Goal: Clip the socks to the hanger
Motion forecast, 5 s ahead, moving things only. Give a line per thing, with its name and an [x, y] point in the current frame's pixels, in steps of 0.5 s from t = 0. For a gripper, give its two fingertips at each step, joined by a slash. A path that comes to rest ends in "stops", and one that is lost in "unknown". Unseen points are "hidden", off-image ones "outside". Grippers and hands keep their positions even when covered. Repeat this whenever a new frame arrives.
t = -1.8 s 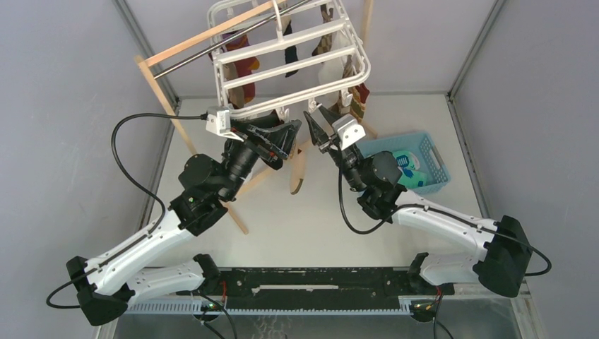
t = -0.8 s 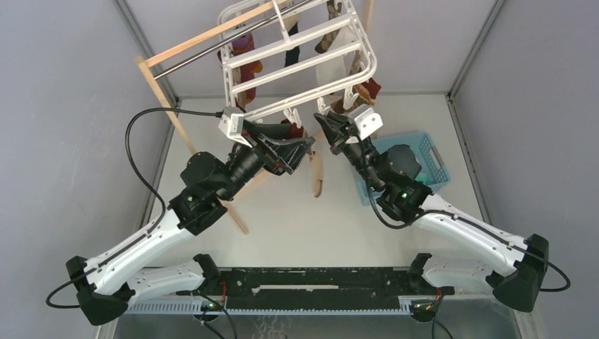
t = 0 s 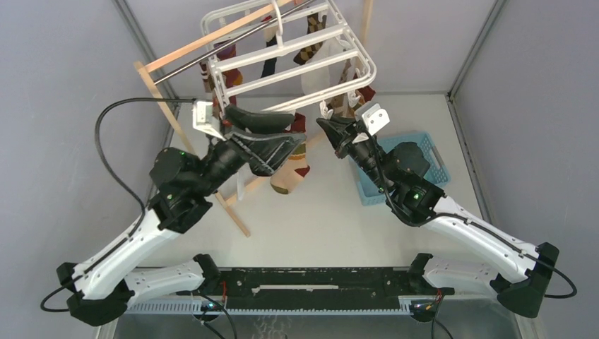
robot's left gripper: [296, 117]/[307, 132] [313, 117]/[328, 129] [318, 111]/[334, 124] [318, 108]/[336, 119] [311, 108]/[332, 117] [309, 108]/[330, 117] [293, 113]/[310, 112] [307, 113]/[317, 112] [308, 111]/[319, 110] stops

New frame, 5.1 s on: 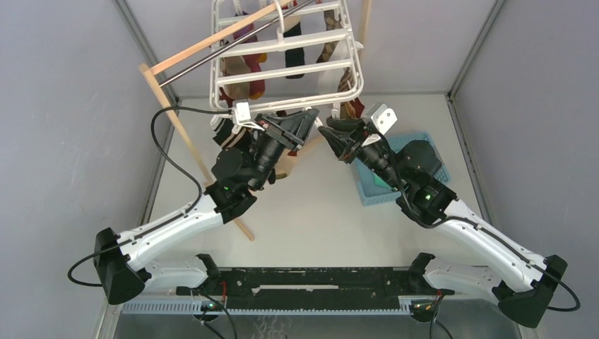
robot's left gripper: [312, 109]/[315, 109] [312, 109]/[315, 109] [312, 109]/[315, 109] [307, 111]/[312, 111] [299, 108]/[305, 108] [304, 111]/[311, 111] stops
robot's right gripper: [321, 125]/[327, 119] [312, 129]/[321, 120] [313, 121]/[313, 121] [311, 122]/[311, 122] [312, 121]/[312, 121] [311, 121]/[311, 121] [311, 121]/[311, 121] [308, 126]/[319, 116] [363, 144]/[380, 140] [385, 156]/[401, 161] [374, 153]/[390, 159]

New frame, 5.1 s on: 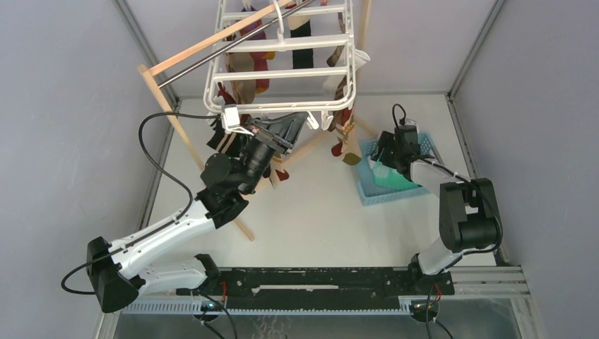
mint green patterned sock: [394, 172] [394, 171] [384, 159] [376, 153] [379, 159] stops
robot's right gripper: [374, 154]/[390, 160] [382, 167]/[382, 167] [389, 140]/[389, 140] [383, 140]/[383, 140] [398, 142]/[398, 142] [384, 153]/[399, 158] [397, 151]/[417, 162] [394, 162]/[413, 174] [394, 168]/[408, 178] [401, 173]/[401, 173] [396, 155]/[417, 169]

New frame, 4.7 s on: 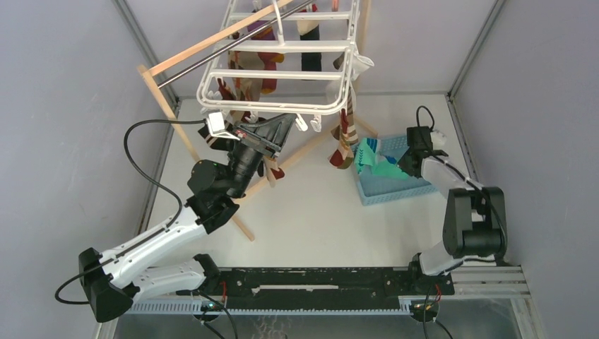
mint green patterned sock: [381, 160] [380, 160] [379, 159] [379, 158] [380, 156] [382, 151] [384, 144] [382, 148] [382, 165] [383, 170] [385, 170]
robot's right gripper: [405, 168]/[405, 168] [390, 164]/[410, 177] [390, 168]/[402, 175] [399, 169]/[399, 169] [416, 158]/[416, 158] [413, 143]/[413, 143] [404, 134]/[404, 134] [404, 134]/[404, 134] [404, 149]/[404, 149] [404, 151]/[427, 162] [408, 152]/[429, 163]

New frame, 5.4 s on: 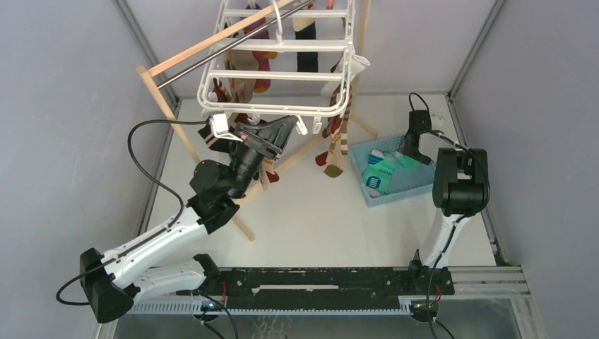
mint green patterned sock: [386, 169] [386, 171] [385, 165] [383, 163] [377, 170] [349, 193] [323, 180] [312, 173] [311, 178] [307, 168] [310, 168]
robot's right gripper: [408, 154]/[424, 161] [414, 160]/[414, 160] [399, 134]/[399, 134] [389, 140]/[389, 140] [380, 164]/[380, 164] [351, 174]/[351, 174] [323, 164]/[323, 164] [311, 160]/[311, 160] [309, 158]/[309, 158] [306, 150]/[306, 150] [308, 146]/[308, 146]

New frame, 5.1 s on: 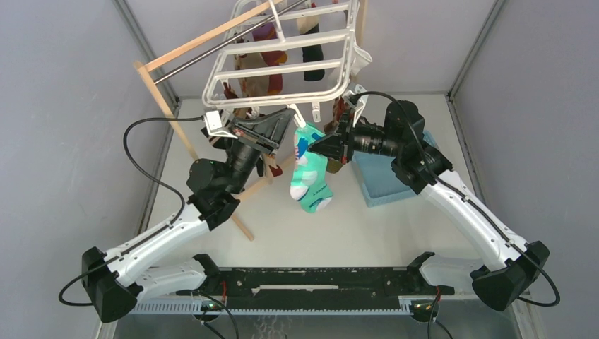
mint green patterned sock: [311, 169] [316, 160] [317, 163] [318, 169] [317, 177] [310, 181] [314, 172] [316, 165] [314, 169] [318, 176] [316, 171]
robot's right gripper: [309, 146]/[309, 146] [314, 138]/[314, 138] [315, 138]/[315, 138] [318, 155]/[318, 155] [318, 155]/[318, 155] [308, 166]/[308, 166] [314, 154]/[314, 154] [314, 147]/[314, 147] [312, 151]/[312, 151] stops

